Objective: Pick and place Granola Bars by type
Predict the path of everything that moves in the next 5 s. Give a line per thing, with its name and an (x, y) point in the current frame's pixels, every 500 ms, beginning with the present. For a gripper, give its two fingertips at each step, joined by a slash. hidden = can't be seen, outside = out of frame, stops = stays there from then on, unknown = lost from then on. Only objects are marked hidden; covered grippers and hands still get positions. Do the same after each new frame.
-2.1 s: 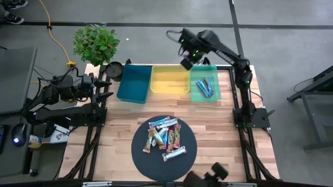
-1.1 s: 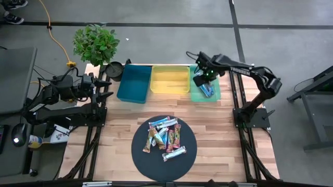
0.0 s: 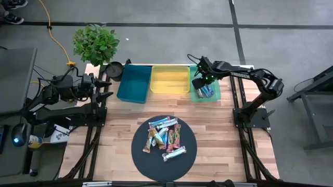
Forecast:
robot's right gripper: (199, 84)/(203, 82) (182, 74)/(184, 72) (171, 107)/(171, 103) (173, 127)/(173, 122) (166, 129)/(168, 124) (157, 134)/(160, 129) (154, 129)/(156, 125) (152, 132)/(155, 129) (151, 134)/(155, 128) (152, 137)/(156, 131) (153, 138)/(156, 133)

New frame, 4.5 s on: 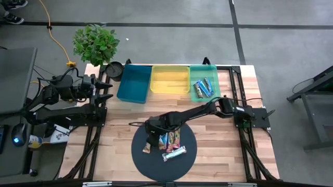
brown granola bar: (157, 138) (157, 138) (157, 139) (155, 132) (151, 113) (147, 94) (156, 87) (165, 80) (174, 73) (173, 76) (172, 79)
robot's right gripper: (152, 137)/(156, 131) (153, 138)/(156, 133) (152, 138)/(154, 136) (146, 141)/(147, 139) (135, 133)/(136, 131) (144, 97)/(145, 95) (156, 75)/(158, 73) (172, 61)/(174, 60) (170, 68)/(172, 67) (169, 74)/(171, 73) (168, 76)/(170, 75)

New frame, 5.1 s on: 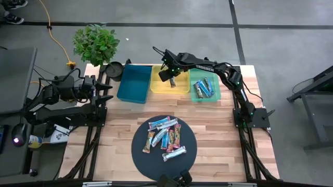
robot's right gripper: (168, 76)/(170, 75) (167, 77)/(169, 76) (164, 78)/(167, 76) (159, 77)/(162, 74) (159, 82)/(162, 78) (160, 120)/(162, 115) (163, 140)/(164, 134) (170, 157)/(171, 151) (174, 160)/(174, 154) (172, 159)/(172, 150) (177, 157)/(175, 149)

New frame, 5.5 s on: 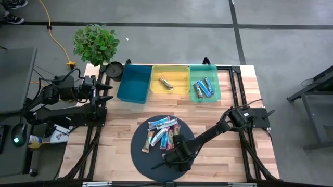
silver granola bar: (174, 154) (173, 155) (172, 156) (171, 161) (170, 160) (170, 160) (170, 160) (170, 160) (171, 161) (169, 161) (168, 161)
robot's right gripper: (180, 157)/(178, 149) (178, 157)/(177, 150) (178, 157)/(177, 152) (175, 161)/(175, 157) (168, 164)/(168, 160) (171, 162)/(169, 156) (171, 163)/(169, 156) (174, 164)/(173, 157) (174, 164)/(174, 158) (174, 163)/(174, 159) (173, 160)/(173, 157)

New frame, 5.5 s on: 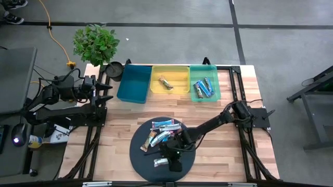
silver granola bar: (166, 162) (146, 151) (142, 129) (148, 93) (159, 84) (171, 82) (178, 81) hidden (177, 81) stops
robot's right gripper: (169, 163)/(169, 160) (149, 155)/(148, 153) (140, 131)/(140, 130) (144, 96)/(144, 95) (172, 74)/(173, 73) (177, 75)/(178, 74) (171, 79)/(173, 77) (159, 101)/(160, 98) (158, 128)/(156, 123) (161, 137)/(159, 132) (157, 140)/(155, 133)

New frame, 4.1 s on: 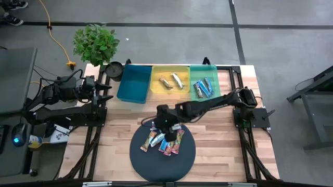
silver granola bar: (160, 138) (160, 138) (160, 138) (160, 138) (160, 138) (160, 138) (160, 138) (160, 138) (159, 139) (156, 138) (151, 138)
robot's right gripper: (158, 131)/(156, 126) (160, 138)/(159, 132) (156, 139)/(154, 132) (158, 143)/(156, 137) (158, 142)/(156, 135) (159, 143)/(157, 136) (159, 144)/(158, 138) (159, 143)/(158, 138) (159, 143)/(159, 140) (155, 140)/(155, 136) (145, 145)/(145, 144)

